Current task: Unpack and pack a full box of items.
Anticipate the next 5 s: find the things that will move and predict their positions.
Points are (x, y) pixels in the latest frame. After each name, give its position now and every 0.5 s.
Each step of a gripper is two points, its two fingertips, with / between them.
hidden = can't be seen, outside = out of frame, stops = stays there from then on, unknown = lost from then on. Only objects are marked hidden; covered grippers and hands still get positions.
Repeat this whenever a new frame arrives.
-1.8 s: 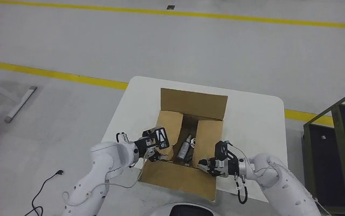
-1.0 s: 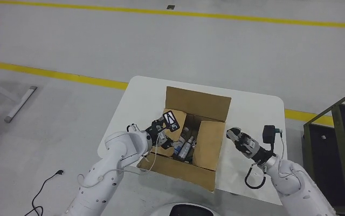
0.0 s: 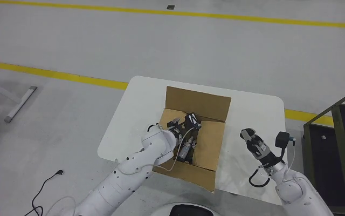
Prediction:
cardboard box: (189, 139) (189, 139) (187, 137) (188, 138) (195, 147) (195, 147) (195, 147) (195, 147) (191, 145) (181, 138) (180, 138)
clear water bottle with blue label: hidden hidden hidden hidden (182, 143) (183, 145) (185, 147) (187, 148) (184, 148) (174, 147) (173, 147)
small white spray bottle: (185, 149) (185, 149) (183, 147) (184, 146) (192, 155) (193, 156) (193, 156) (194, 157) (192, 155) (183, 152) (182, 151)
round metal flange: (196, 144) (196, 144) (194, 144) (194, 144) (204, 152) (204, 152) (204, 152) (205, 153) (202, 151) (192, 145) (191, 144)
green-handled adjustable wrench: (197, 156) (197, 156) (192, 154) (192, 155) (202, 163) (203, 163) (203, 164) (203, 164) (202, 162) (196, 154) (196, 153)
robot's left gripper: (174, 118)/(188, 145) (167, 116)/(182, 140) (166, 118)/(176, 133) (172, 121)/(173, 123) (172, 120)/(173, 120) (150, 112)/(168, 125) (131, 113)/(155, 129) (139, 108)/(165, 125) (149, 106)/(173, 129) (152, 106)/(175, 131) (170, 120)/(189, 145)
robot's right gripper: (241, 130)/(241, 130) (240, 130)/(240, 130) (237, 131)/(237, 130) (238, 132)/(238, 132) (232, 132)/(232, 132) (226, 131)/(226, 131) (226, 130)/(226, 130) (257, 126)/(257, 126) (244, 147)/(244, 147) (216, 130)/(216, 130) (223, 129)/(223, 129)

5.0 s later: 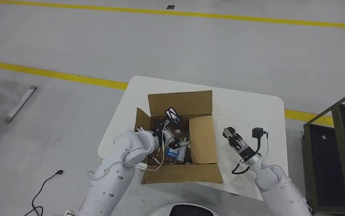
cardboard box: (180, 138) (180, 138) (180, 138) (180, 138) (179, 138) (178, 138) (180, 138) (182, 138) (182, 138) (196, 139) (195, 139)
clear water bottle with blue label: (173, 147) (173, 147) (173, 147) (173, 147) (173, 147) (172, 147) (171, 147) (171, 147) (171, 147) (183, 146) (182, 147)
small white spray bottle: (182, 151) (182, 151) (182, 151) (182, 151) (182, 151) (181, 151) (181, 151) (180, 151) (180, 151) (192, 150) (191, 151)
round metal flange: (191, 144) (191, 144) (191, 144) (191, 144) (191, 144) (190, 145) (190, 145) (190, 145) (190, 145) (202, 145) (201, 145)
green-handled adjustable wrench: (196, 153) (196, 153) (196, 153) (196, 153) (196, 153) (195, 154) (195, 154) (195, 154) (195, 154) (205, 154) (204, 155)
robot's left gripper: (170, 120)/(189, 145) (177, 128)/(194, 149) (188, 137)/(203, 143) (187, 138)/(202, 140) (193, 139)/(205, 139) (207, 132)/(215, 136) (224, 142)/(235, 152) (224, 144)/(237, 154) (220, 139)/(232, 149) (202, 124)/(215, 136) (200, 122)/(215, 137)
robot's right gripper: (223, 129)/(223, 129) (226, 131)/(226, 131) (224, 134)/(224, 134) (218, 135)/(218, 135) (213, 136)/(213, 136) (222, 131)/(223, 131) (248, 127)/(251, 128) (236, 127)/(237, 128) (236, 128)/(236, 128) (251, 133)/(251, 133) (256, 130)/(268, 128)

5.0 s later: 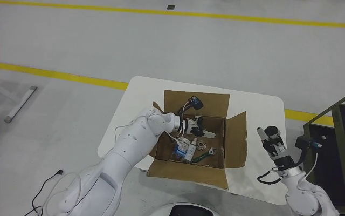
clear water bottle with blue label: (182, 147) (182, 147) (182, 147) (182, 147) (182, 147) (183, 145) (184, 143) (186, 140) (186, 137) (186, 134) (181, 127)
robot's left gripper: (200, 122)/(215, 137) (183, 122)/(204, 137) (182, 126)/(204, 140) (171, 136)/(193, 150) (167, 137)/(190, 150) (170, 139)/(188, 150) (174, 143)/(185, 150) (181, 135)/(192, 142) (180, 131)/(192, 139) stops
robot's right gripper: (256, 130)/(268, 128) (264, 128)/(265, 128) (264, 128)/(264, 128) (260, 130)/(260, 130) (259, 131)/(260, 131) (260, 131)/(260, 131) (260, 131)/(260, 131) (260, 127)/(266, 126) (239, 137)/(252, 133) (235, 135)/(248, 134) (241, 131)/(241, 131)

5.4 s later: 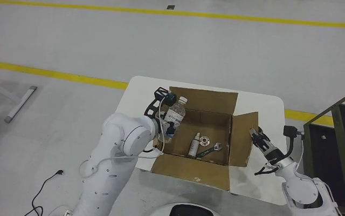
cardboard box: (201, 138) (204, 135) (206, 134) (208, 134) stops
clear water bottle with blue label: (173, 119) (136, 124) (141, 139) (143, 141) (146, 144) (147, 145) stops
small white spray bottle: (195, 146) (195, 146) (198, 145) (199, 144) (200, 144) stops
round metal flange: (204, 141) (206, 142) (208, 141) (209, 141) (211, 141) (211, 141) (211, 141) (211, 141) hidden hidden hidden
green-handled adjustable wrench: (209, 151) (211, 151) (213, 150) (214, 150) (216, 150) (217, 150) (217, 150) (217, 150) hidden hidden hidden
robot's left gripper: (164, 119)/(179, 127) (128, 123)/(144, 126) (133, 140)/(146, 142) (136, 144)/(149, 147) (140, 144)/(151, 148) (135, 141)/(159, 147) (128, 130)/(155, 134) (125, 127)/(153, 131) stops
robot's right gripper: (248, 128)/(248, 128) (250, 127)/(250, 127) (253, 125)/(253, 126) (255, 125)/(255, 125) (258, 126)/(258, 127) (257, 123)/(266, 127) (242, 120)/(256, 115) (221, 118)/(222, 118) (215, 118)/(215, 119) (209, 125)/(209, 125) (204, 136)/(204, 136)

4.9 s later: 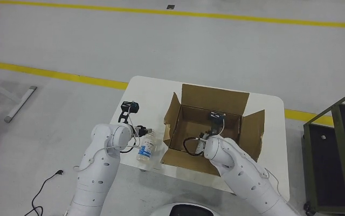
small white spray bottle: (202, 145) (202, 145) (202, 145) hidden hidden hidden (208, 119) (244, 113) (275, 109) (265, 130) (255, 152)
robot's right gripper: (205, 135)/(205, 135) (198, 137)/(211, 141) (196, 142)/(209, 146) (195, 144)/(207, 147) (196, 145)/(203, 147) (190, 134)/(197, 136) (207, 115)/(213, 118) (214, 114)/(220, 118) (280, 104)/(289, 108) (274, 152)/(284, 155) (254, 166)/(263, 167)

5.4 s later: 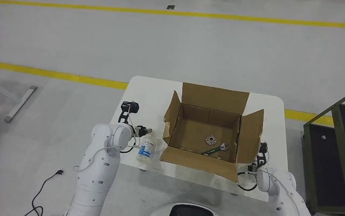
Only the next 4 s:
robot's right gripper: (248, 166)/(263, 168) (259, 146)/(289, 155) (273, 110)/(273, 110) (221, 125)/(221, 125) (218, 128)/(218, 128) (217, 132)/(217, 132) (217, 136)/(218, 136) (213, 138)/(223, 135) (201, 142)/(227, 134)

